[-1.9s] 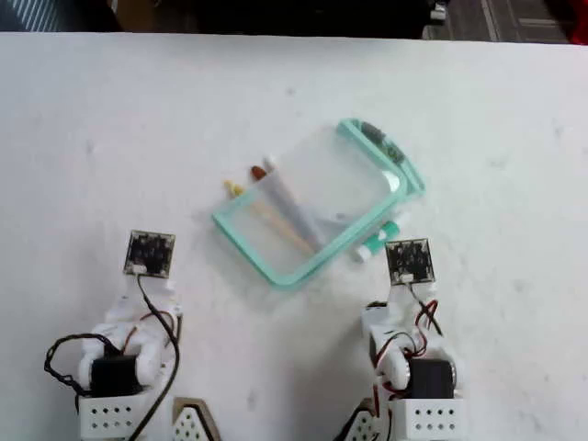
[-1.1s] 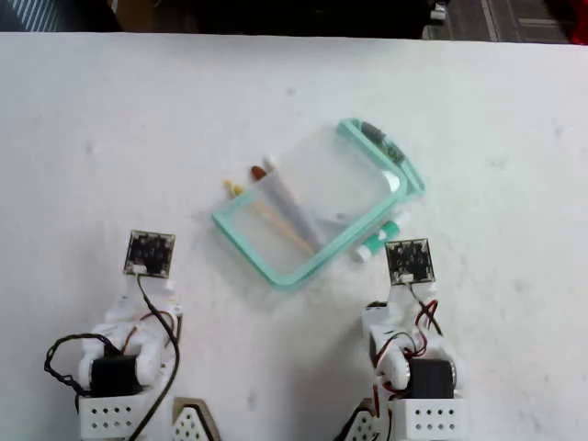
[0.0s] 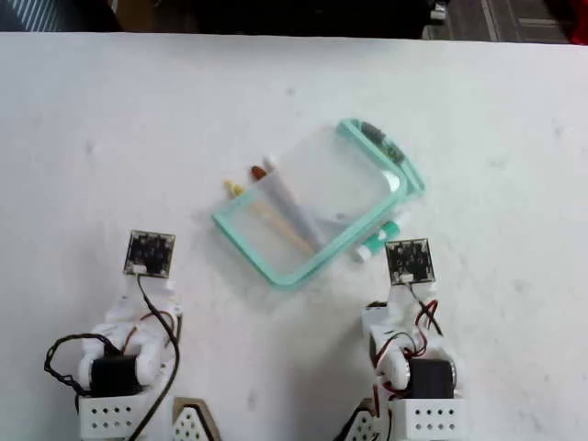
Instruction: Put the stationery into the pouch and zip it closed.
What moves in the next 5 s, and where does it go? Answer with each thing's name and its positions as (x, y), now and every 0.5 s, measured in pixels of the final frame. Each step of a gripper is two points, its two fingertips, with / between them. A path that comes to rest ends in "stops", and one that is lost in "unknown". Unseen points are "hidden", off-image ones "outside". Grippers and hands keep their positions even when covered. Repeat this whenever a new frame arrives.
left gripper: (164, 289)/(169, 289) (164, 289)/(169, 289) (164, 287)/(169, 287) (165, 282)/(170, 282) (165, 277)/(171, 278) (161, 245)/(166, 246) (182, 212)/(186, 214) (200, 216)/(204, 218) (190, 217)/(196, 219) (203, 218)/(209, 220) (194, 216)/(200, 218)
right gripper: (393, 296)/(399, 295) (393, 296)/(399, 295) (393, 296)/(399, 295) (393, 296)/(399, 295) (393, 296)/(399, 295) (393, 283)/(399, 282) (395, 265)/(401, 264) (401, 260)/(406, 260) (392, 263)/(398, 262) (391, 269)/(397, 267) (391, 270)/(397, 268)

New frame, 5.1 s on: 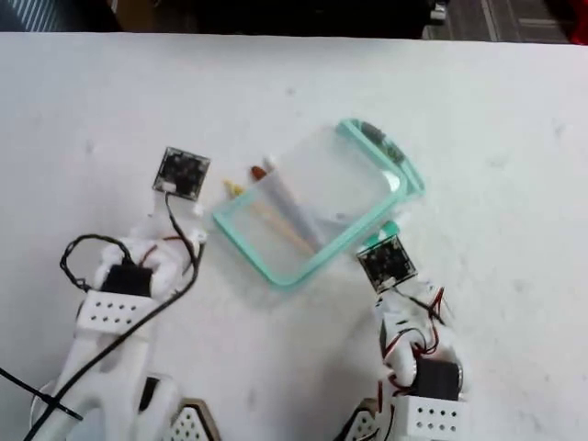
left gripper: (191, 216)/(197, 218) (185, 215)/(190, 216) (182, 215)/(187, 216) (178, 215)/(184, 217) (172, 215)/(178, 216) (172, 215)/(177, 216) (174, 215)/(180, 216) (176, 216)/(182, 217) (184, 215)/(189, 217) stops
right gripper: (391, 270)/(397, 268) (391, 270)/(396, 268) (393, 259)/(399, 256) (395, 239)/(401, 236) (394, 220)/(401, 215) (394, 184)/(405, 177) (379, 159)/(398, 149) (372, 157)/(396, 143) (361, 172)/(388, 155) (366, 147)/(392, 132) (364, 146)/(389, 133)

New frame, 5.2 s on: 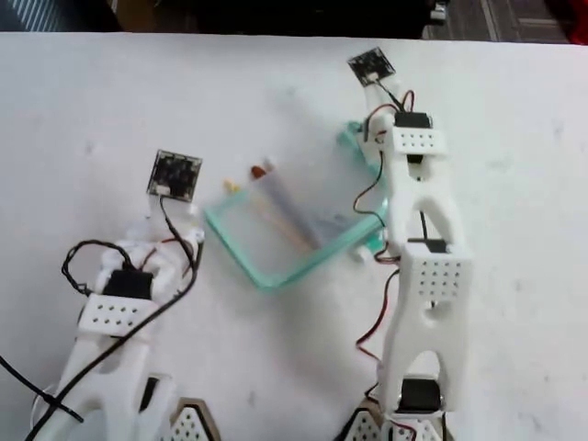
translucent pouch with teal zipper: (303, 209) (305, 209) (305, 214) (300, 207) (292, 203) (281, 220) (271, 237) (251, 260) (247, 268) (257, 262) (272, 253)
left gripper: (186, 215)/(191, 217) (186, 215)/(191, 217) (186, 215)/(192, 217) (192, 210)/(198, 213) (188, 215)/(203, 220) (165, 237)/(200, 250) (142, 259)/(196, 279) (141, 272)/(192, 301) (156, 246)/(199, 279) (172, 227)/(215, 257) (191, 224)/(236, 253)
right gripper: (362, 149)/(386, 137) (359, 148)/(370, 141) (353, 140)/(359, 137) (347, 107)/(353, 103) (330, 97)/(335, 93) (298, 146)/(303, 141) (266, 195)/(271, 189) (231, 257)/(235, 251) (239, 283)/(242, 276) (257, 278)/(260, 272) (278, 265)/(281, 259)

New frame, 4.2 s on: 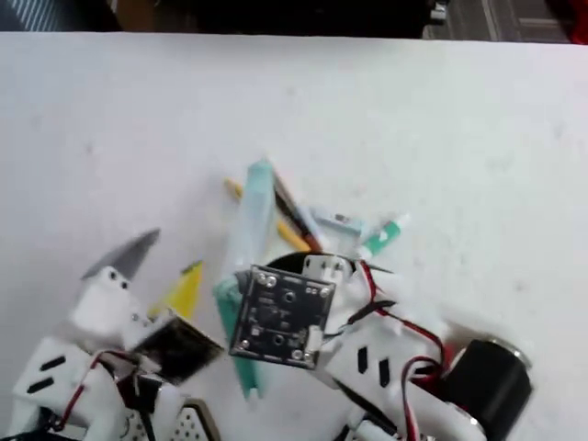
translucent pouch with teal zipper: (248, 268) (263, 258) (278, 249) (287, 241) (275, 244) (262, 246) (252, 246) (246, 236) (241, 225) stops
left gripper: (160, 229)/(203, 260) (180, 226)/(223, 255) (199, 222)/(244, 251) (217, 220)/(261, 248) (225, 223)/(266, 249) (234, 225)/(270, 251) (239, 226)/(271, 250) (233, 223)/(256, 238) (227, 220)/(241, 226) stops
right gripper: (244, 286)/(247, 279) (265, 273)/(268, 266) (286, 260)/(290, 254) (300, 248)/(303, 241) (282, 238)/(286, 231) (264, 228)/(268, 221) (251, 223)/(261, 212) (259, 238)/(296, 209) (266, 253)/(332, 206) (246, 241)/(291, 185) (230, 226)/(254, 186)

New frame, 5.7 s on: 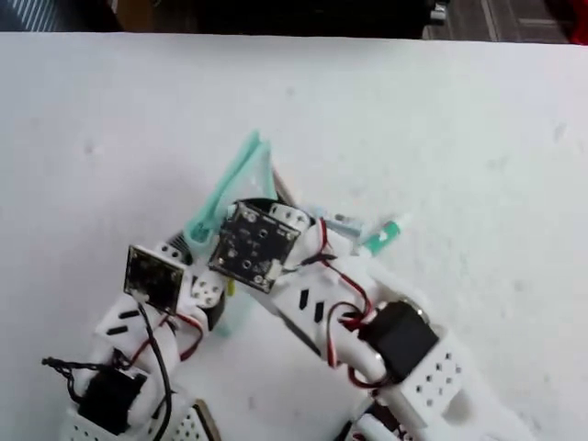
translucent pouch with teal zipper: (236, 222) (237, 222) (238, 221) (237, 220) (237, 219) (238, 218) (239, 218) (238, 218) (238, 219) (203, 213) (182, 211)
left gripper: (222, 219)/(235, 224) (224, 220)/(236, 226) (225, 223)/(235, 229) (223, 223)/(233, 229) (222, 223)/(231, 228) (223, 224)/(232, 229) (223, 224)/(232, 230) (223, 225)/(232, 230) (223, 225)/(232, 231) (186, 217)/(196, 219) (162, 214)/(173, 214)
right gripper: (226, 214)/(231, 209) (233, 213)/(237, 205) (241, 208)/(245, 201) (239, 195)/(244, 189) (240, 174)/(245, 168) (255, 153)/(261, 148) (268, 133)/(274, 127) (278, 142)/(308, 119) (286, 160)/(348, 114) (305, 204)/(371, 166) (302, 213)/(352, 181)

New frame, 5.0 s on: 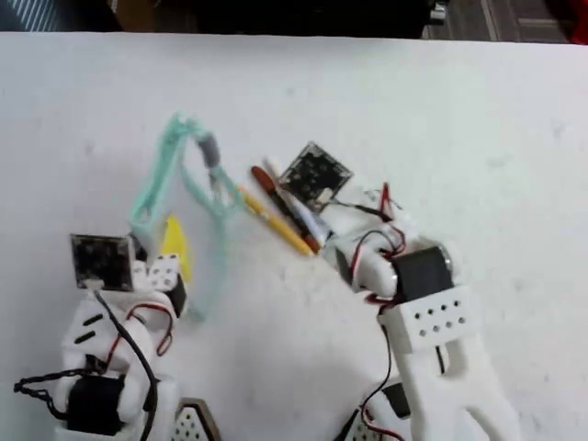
translucent pouch with teal zipper: (181, 210) (152, 210) (163, 210) (182, 212) (188, 212) (191, 211) (196, 211) (203, 213) stops
white pen: (297, 202) (297, 202) (297, 202) (295, 201) (295, 201) (297, 201) (298, 201) (298, 201) (300, 177) (305, 136) (315, 104)
left gripper: (161, 214)/(172, 214) (126, 213)/(137, 209) (142, 213)/(152, 210) (164, 214)/(174, 213) (170, 213)/(181, 212) (173, 212)/(184, 211) (184, 212)/(194, 211) (200, 214)/(210, 213) (206, 214)/(217, 214) stops
right gripper: (301, 213)/(351, 182) (266, 180)/(294, 161) (267, 189)/(292, 172) (271, 187)/(287, 176) (276, 185)/(287, 177) (281, 184)/(289, 178) (283, 183)/(289, 178) (283, 183)/(289, 178) (285, 157)/(291, 153) (288, 115)/(294, 110) (296, 79)/(303, 74)

